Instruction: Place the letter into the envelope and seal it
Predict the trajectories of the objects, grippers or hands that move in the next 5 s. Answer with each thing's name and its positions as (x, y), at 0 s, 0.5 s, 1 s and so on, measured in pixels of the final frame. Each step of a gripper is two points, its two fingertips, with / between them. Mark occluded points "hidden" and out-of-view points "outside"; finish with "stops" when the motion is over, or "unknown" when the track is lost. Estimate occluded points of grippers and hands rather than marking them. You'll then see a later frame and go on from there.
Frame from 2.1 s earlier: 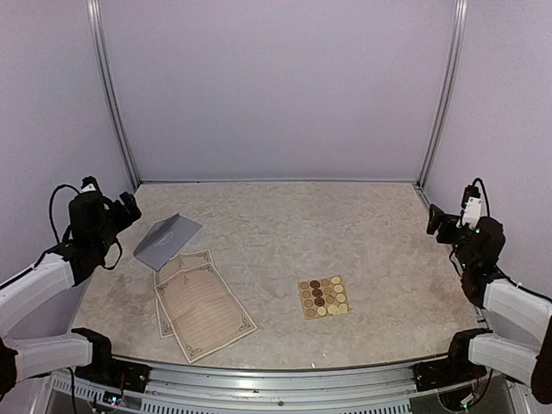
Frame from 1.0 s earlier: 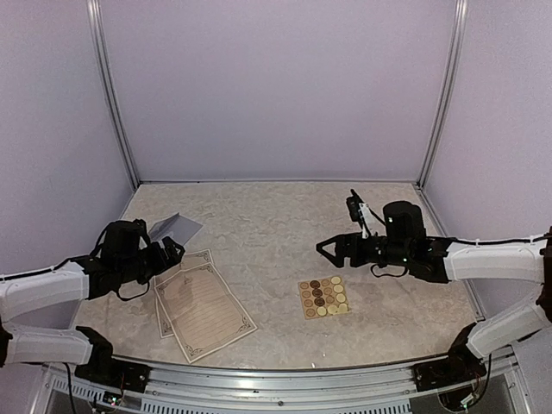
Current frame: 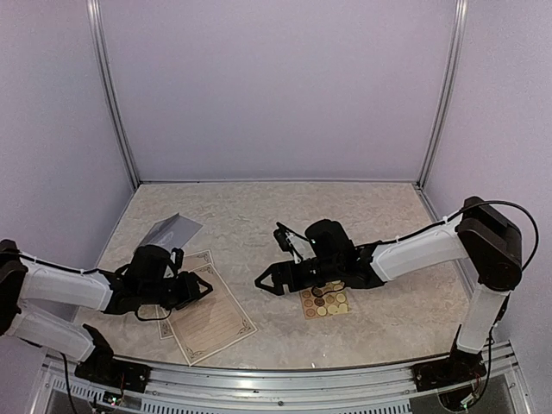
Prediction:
cream creased letter: (204, 312) (211, 308) (222, 310) (222, 310) (222, 310) (222, 310) (223, 301) (216, 239) (232, 206) (251, 198) (265, 198)
tan bordered stationery sheet: (191, 292) (197, 292) (209, 298) stops
robot's left gripper: (200, 294)/(211, 288) (209, 296)/(220, 291) (233, 275)/(246, 270) (193, 254)/(211, 247) (171, 271)/(190, 263) (172, 292)/(185, 283) (185, 284)/(185, 284) (199, 203)/(199, 203) (206, 176)/(206, 176) (207, 166)/(207, 166) (205, 170)/(205, 170)
robot's right gripper: (256, 284)/(276, 279) (259, 282)/(281, 278) (269, 282)/(291, 282) (274, 299)/(293, 304) (274, 301)/(292, 306) (271, 298)/(289, 303) (274, 295)/(292, 300) (287, 270)/(306, 278) (279, 250)/(289, 260) (276, 243)/(280, 252) (281, 234)/(281, 237)

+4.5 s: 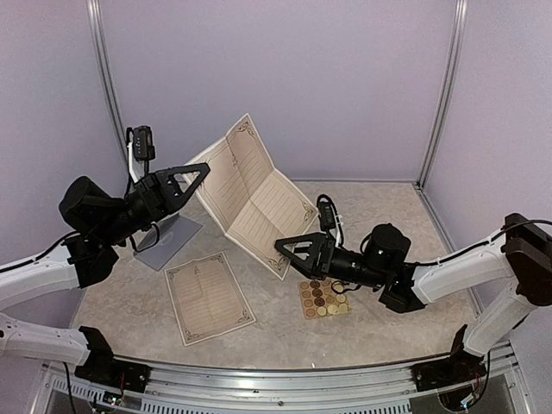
cream creased letter: (250, 198) (264, 198) (278, 199) (286, 200) (269, 202) (240, 230) (230, 245) (236, 256) (255, 260) (258, 250) (263, 251)
robot's left gripper: (207, 166)/(207, 166) (205, 170)/(205, 170) (200, 180)/(198, 180) (166, 201)/(172, 195) (174, 221)/(181, 214) (209, 225)/(213, 224) (240, 230)/(238, 238) (237, 225)/(231, 236) (239, 226)/(231, 239) (240, 232)/(233, 243) (238, 236)/(237, 239)
robot's right gripper: (276, 244)/(280, 253) (281, 234)/(281, 238) (296, 225)/(296, 225) (315, 214)/(315, 214) (298, 220)/(298, 220) (288, 239)/(288, 239) (277, 246)/(277, 246) (278, 242)/(278, 241) (277, 239)/(277, 239) (278, 236)/(278, 235) (275, 245)/(275, 244)

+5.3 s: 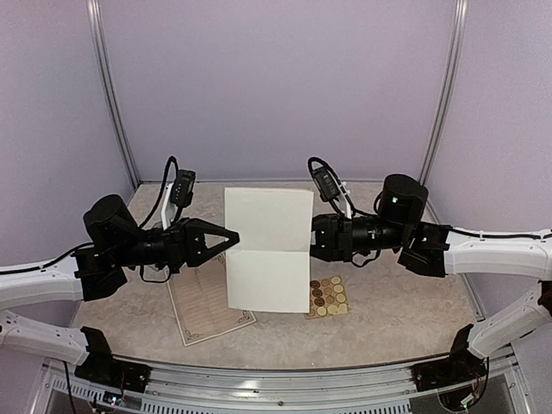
cream creased letter: (268, 250) (257, 232) (256, 228) (260, 235) (261, 242) (264, 262) (268, 261) (247, 219) (243, 208) (261, 201) (299, 209)
robot's left gripper: (238, 236)/(238, 236) (226, 223)/(225, 223) (224, 219)/(224, 219) (206, 207)/(206, 210) (208, 203)/(210, 206) (251, 244)/(251, 252) (253, 252)/(253, 253) (223, 214)/(223, 214) (222, 205)/(222, 205) (226, 211)/(230, 213) (141, 205)/(161, 192)
robot's right gripper: (284, 240)/(283, 237) (315, 239)/(304, 226) (282, 258)/(279, 249) (285, 244)/(285, 243) (288, 255)/(288, 255) (286, 259)/(286, 259) (289, 252)/(288, 248) (304, 234)/(306, 227) (256, 221)/(257, 216) (263, 207)/(263, 207) (315, 209)/(315, 209)

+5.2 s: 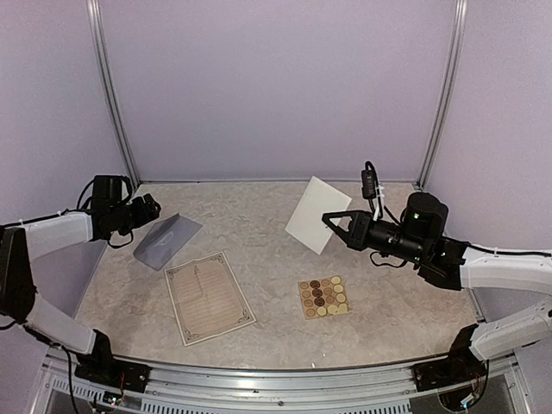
cream creased letter: (318, 215) (326, 220) (327, 223) (331, 224) (340, 223) (346, 228) (346, 238) (336, 253) (324, 267) stops
gray envelope: (167, 241) (167, 241) (169, 239) (173, 227) (195, 235) (245, 311) (271, 375) (272, 375) (272, 375) (272, 375) (276, 374)
robot's left gripper: (137, 219)/(159, 207) (143, 218)/(166, 210) (152, 227)/(161, 225) (158, 214)/(159, 214) (210, 211)/(210, 212) (248, 273)/(249, 273) (243, 254)/(260, 269) (232, 339)/(256, 342) (211, 372)/(233, 366) (216, 378)/(231, 369) (226, 376)/(234, 371)
robot's right gripper: (325, 216)/(325, 216) (333, 221)/(333, 221) (333, 224)/(333, 224) (336, 224)/(336, 224) (349, 224)/(349, 224) (352, 227)/(353, 227) (351, 239)/(351, 239) (340, 255)/(340, 255) (331, 267)/(331, 267) stops

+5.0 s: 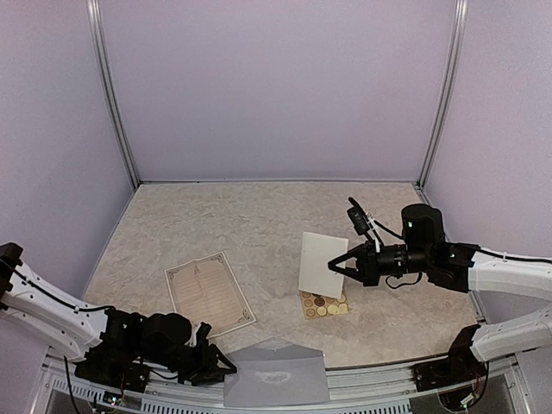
cream creased letter: (323, 265) (324, 264) (325, 265) (325, 266) (324, 268) (319, 278) (309, 297) (305, 308) (305, 313) (304, 317) (300, 317)
tan bordered stationery sheet: (209, 298) (209, 298) (209, 298) (209, 298) (207, 295) (203, 286) (204, 278) stops
gray envelope: (276, 374) (278, 373) (278, 373) (279, 369) (279, 355) (273, 332) (272, 326) stops
robot's left gripper: (225, 377)/(236, 370) (227, 356)/(228, 356) (237, 350)/(240, 349) (238, 353)/(243, 352) (248, 331)/(252, 331) (260, 295)/(264, 296) (266, 285)/(273, 287) (244, 317)/(262, 318) (242, 331)/(259, 328) (246, 330)/(262, 328) (248, 330)/(264, 327)
robot's right gripper: (329, 265)/(329, 265) (329, 265)/(329, 265) (332, 265)/(332, 265) (331, 266)/(331, 266) (331, 267)/(331, 267) (325, 276)/(326, 276) (315, 295)/(315, 294) (309, 305)/(309, 305) (311, 313)/(311, 313) (310, 316)/(310, 316) (304, 316)/(305, 316)

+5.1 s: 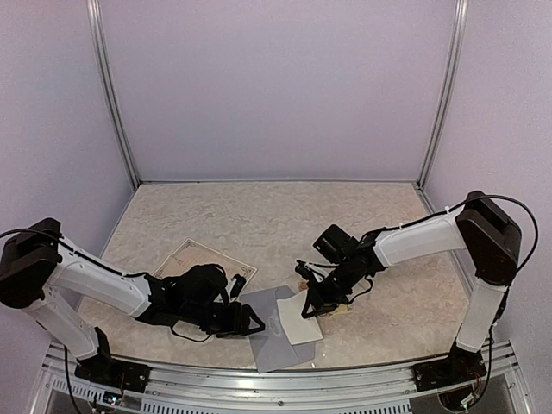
cream creased letter: (299, 317) (295, 317) (290, 318) (290, 318) (290, 319) (289, 319) (286, 320) (281, 321) stops
gray envelope: (275, 327) (278, 326) (282, 323) stops
robot's left gripper: (248, 330)/(264, 327) (250, 327)/(266, 326) (246, 323)/(263, 321) (241, 317)/(258, 314) (248, 320)/(263, 317) (252, 319)/(267, 316) (254, 318)/(268, 315) (255, 318)/(269, 315) (239, 299)/(260, 295) (196, 274)/(217, 266) (195, 273)/(214, 265)
robot's right gripper: (304, 316)/(304, 316) (294, 317)/(294, 317) (289, 313)/(299, 311) (297, 306)/(309, 304) (296, 310)/(307, 309) (296, 313)/(306, 311) (289, 315)/(299, 314) (283, 315)/(293, 314) (282, 300)/(298, 296) (258, 269)/(274, 266) (252, 263)/(266, 261)

